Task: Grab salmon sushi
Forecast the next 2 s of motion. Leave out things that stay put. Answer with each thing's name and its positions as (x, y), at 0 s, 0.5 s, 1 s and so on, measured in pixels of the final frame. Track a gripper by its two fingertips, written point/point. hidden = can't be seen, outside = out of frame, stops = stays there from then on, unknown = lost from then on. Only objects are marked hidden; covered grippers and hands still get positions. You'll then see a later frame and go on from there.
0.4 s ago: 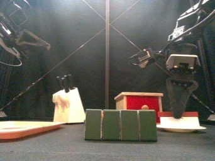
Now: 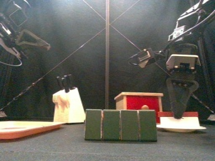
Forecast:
right gripper: (178, 118)/(174, 113) (181, 126)/(177, 120) (181, 126)/(177, 121) stops

